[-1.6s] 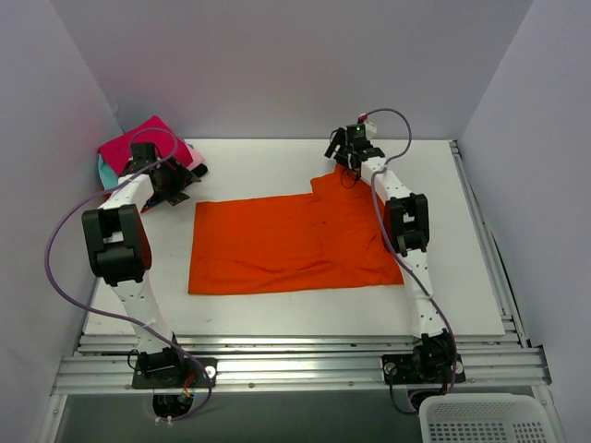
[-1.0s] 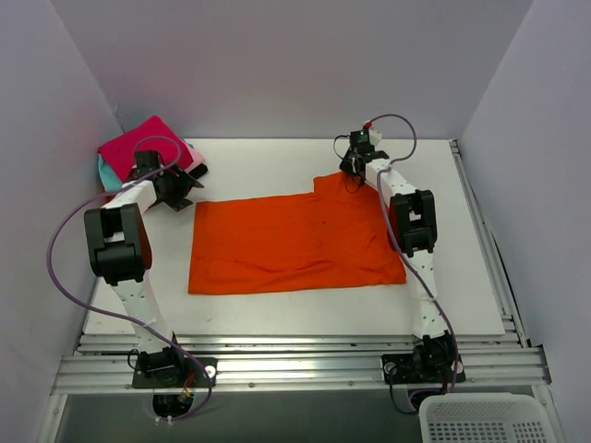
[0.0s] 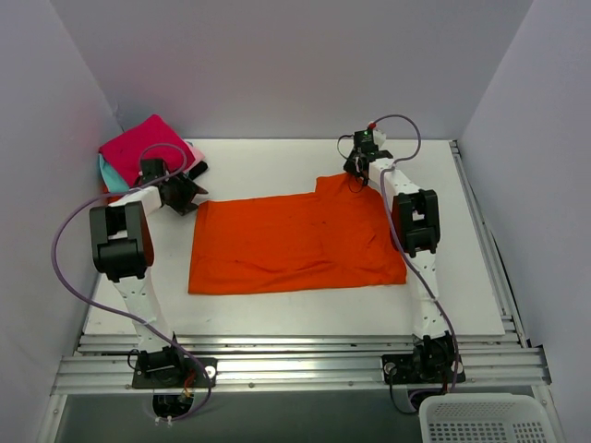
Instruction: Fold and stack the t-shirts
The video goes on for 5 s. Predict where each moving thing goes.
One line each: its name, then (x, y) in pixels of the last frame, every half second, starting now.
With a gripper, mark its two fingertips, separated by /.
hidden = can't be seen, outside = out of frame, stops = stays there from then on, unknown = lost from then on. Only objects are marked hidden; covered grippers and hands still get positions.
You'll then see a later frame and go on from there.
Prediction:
orange t-shirt: (300, 240) (300, 240) (300, 240) (302, 239) (305, 237) (306, 236) (303, 245) (296, 257) stops
robot's left gripper: (196, 206)/(206, 192) (199, 206)/(204, 199) (203, 202)/(203, 202) (204, 199)/(204, 199) (203, 188)/(203, 188) (203, 192)/(203, 192) (199, 204)/(199, 204) (166, 248)/(185, 224) (168, 244)/(187, 220) (171, 249)/(190, 225) (172, 248)/(191, 224)
robot's right gripper: (350, 170)/(350, 170) (350, 171)/(350, 171) (351, 171)/(351, 171) (357, 173)/(357, 173) (370, 173)/(370, 173) (380, 170)/(380, 170) (384, 198)/(384, 198) (367, 248)/(397, 261) (363, 234)/(391, 248) (336, 234)/(360, 242) (333, 238)/(350, 243)

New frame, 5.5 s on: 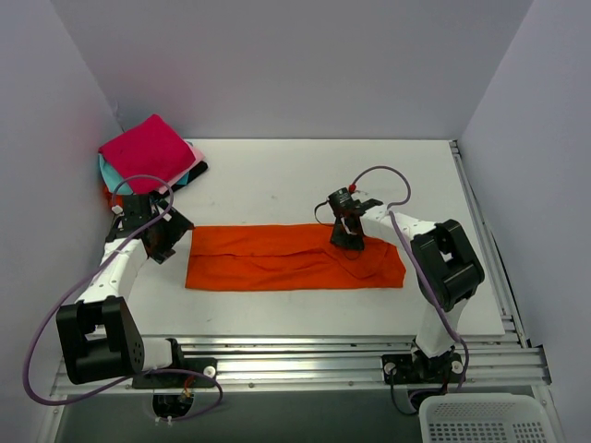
orange t-shirt: (295, 258) (295, 258) (295, 258) (295, 258) (295, 258) (295, 258) (295, 258) (283, 243) (269, 219) stops
robot's left gripper: (173, 250)/(192, 226) (173, 250)/(192, 226) (175, 251)/(193, 227) (175, 251)/(193, 227) (174, 250)/(193, 226) (174, 251)/(192, 227) (175, 251)/(193, 227) (180, 255)/(198, 231) (184, 251)/(203, 229) (184, 232)/(202, 210) (184, 241)/(202, 218)
robot's right gripper: (340, 245)/(345, 247) (341, 247)/(341, 247) (340, 245)/(340, 245) (336, 260)/(336, 260) (319, 266)/(348, 270) (349, 252)/(371, 258) (370, 266)/(370, 266) (351, 221)/(351, 221) (294, 153)/(317, 163) (310, 164)/(340, 176) (255, 268)/(287, 271)

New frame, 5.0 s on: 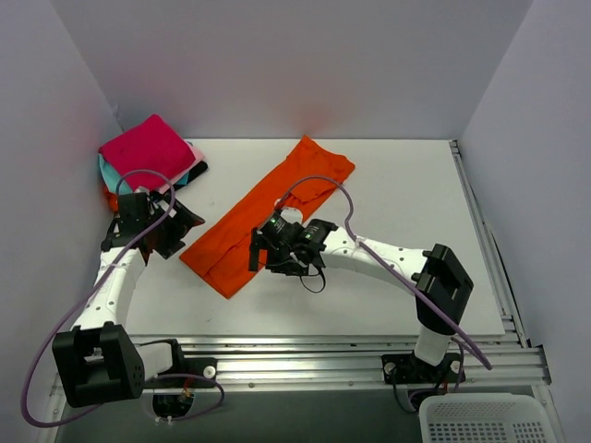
orange t-shirt: (267, 216) (267, 216) (267, 216) (276, 216) (312, 228) stops
robot's left gripper: (184, 242)/(202, 219) (183, 254)/(203, 231) (184, 256)/(204, 234) (184, 256)/(204, 234) (212, 257)/(235, 240) (256, 273)/(283, 266) (265, 306)/(292, 300) (272, 307)/(299, 301) (274, 309)/(296, 304) (285, 307)/(285, 307) (286, 291)/(286, 291)
robot's right gripper: (252, 270)/(285, 273) (226, 289)/(257, 290) (226, 286)/(237, 286) (257, 288)/(257, 288) (346, 299)/(346, 300) (335, 280)/(359, 286) (355, 302)/(371, 307) (347, 299)/(360, 303) (344, 304)/(352, 306) (346, 306)/(346, 306) (352, 294)/(352, 294)

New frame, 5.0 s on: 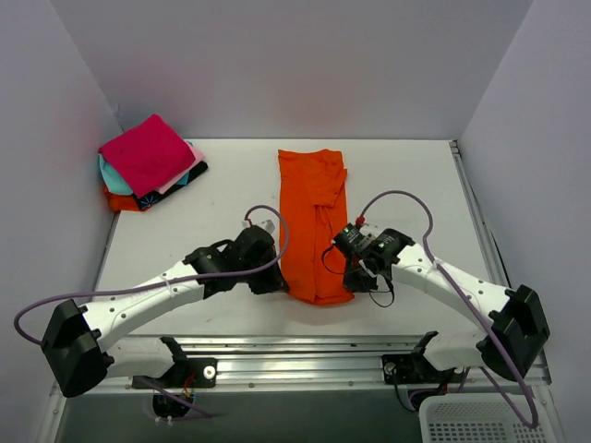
orange t-shirt: (315, 227) (314, 210) (312, 204) (312, 203) (312, 203) (312, 203) (312, 203) (311, 204) (315, 218) (316, 228) (316, 235)
robot's left gripper: (287, 287)/(287, 287) (284, 234)/(284, 234) (290, 200)/(290, 200) (269, 197)/(289, 182) (254, 228)/(276, 213) (268, 250)/(288, 234) (274, 246)/(294, 230) (288, 249)/(290, 247) (291, 257)/(291, 257) (280, 257)/(280, 257) (276, 238)/(276, 238)
robot's right gripper: (351, 289)/(351, 289) (348, 244)/(348, 244) (342, 210)/(342, 210) (347, 193)/(375, 199) (353, 230)/(381, 240) (325, 245)/(351, 254) (326, 243)/(350, 251) (338, 251)/(338, 251) (347, 258)/(347, 258) (356, 252)/(357, 252) (346, 231)/(347, 231)

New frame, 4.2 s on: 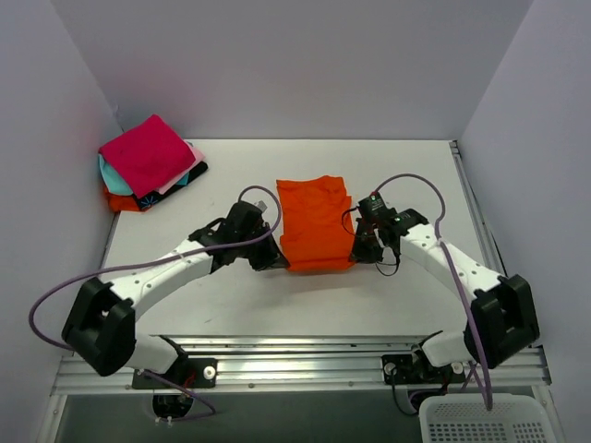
orange t-shirt: (316, 224) (316, 231) (317, 237) (317, 241) (317, 241) (319, 240) (309, 221) (279, 186) (248, 157) (218, 136) (168, 141)
robot's left gripper: (287, 263)/(287, 263) (282, 250)/(282, 250) (260, 224)/(281, 208) (249, 191)/(268, 174) (250, 246)/(267, 229) (281, 236)/(298, 222) (298, 224)/(299, 224) (265, 162)/(265, 162) (231, 146)/(231, 145) (216, 103)/(216, 103) (98, 125)/(100, 119)
robot's right gripper: (353, 260)/(353, 260) (355, 246)/(356, 246) (326, 205)/(353, 211) (342, 199)/(371, 207) (362, 215)/(393, 226) (390, 230)/(423, 244) (414, 238)/(447, 256) (413, 237)/(446, 254) (408, 236)/(440, 252) (405, 240)/(437, 255) (402, 242)/(434, 256)

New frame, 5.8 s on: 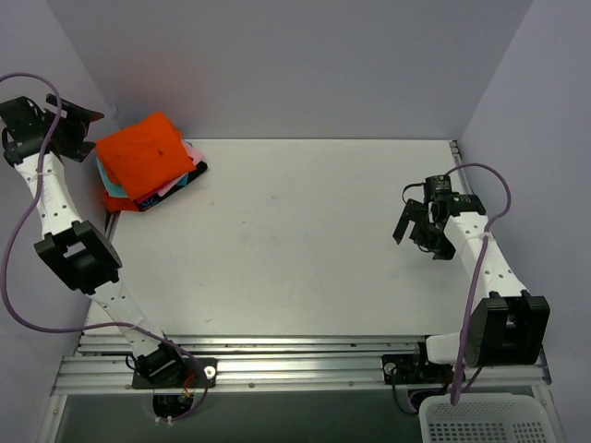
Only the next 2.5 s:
robot's left gripper: (91, 142)/(98, 113) (169, 157)/(196, 141) (147, 198)/(177, 185) stops

